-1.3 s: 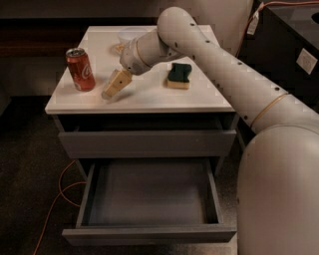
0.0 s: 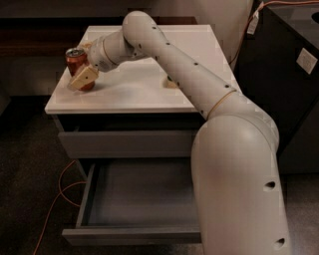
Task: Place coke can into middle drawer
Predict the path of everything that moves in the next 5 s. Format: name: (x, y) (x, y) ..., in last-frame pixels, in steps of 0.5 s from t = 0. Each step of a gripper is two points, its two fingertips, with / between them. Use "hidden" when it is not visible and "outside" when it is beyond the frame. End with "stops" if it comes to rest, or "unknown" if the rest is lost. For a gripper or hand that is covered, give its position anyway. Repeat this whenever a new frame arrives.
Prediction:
red Coke can: (80, 70) (78, 72) (78, 85) (77, 104) (75, 124) (84, 141) (109, 155) (132, 167) (153, 177) (158, 178) (162, 180)
robot gripper: (69, 88)/(76, 53) (66, 86)/(73, 58) (67, 102)/(72, 69) (69, 123)/(71, 85) (68, 146)/(68, 102) (77, 163)/(78, 120) (100, 174)/(104, 136) (122, 184)/(128, 151) (142, 191)/(151, 162) (147, 192)/(155, 165) (152, 192)/(159, 167)

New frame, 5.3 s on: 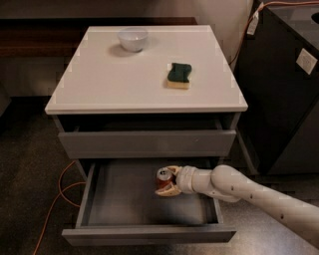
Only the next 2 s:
robot gripper: (156, 192)/(162, 169) (155, 192)/(161, 169) (152, 192)/(159, 171) (154, 190)/(163, 168) (154, 202)/(169, 160)

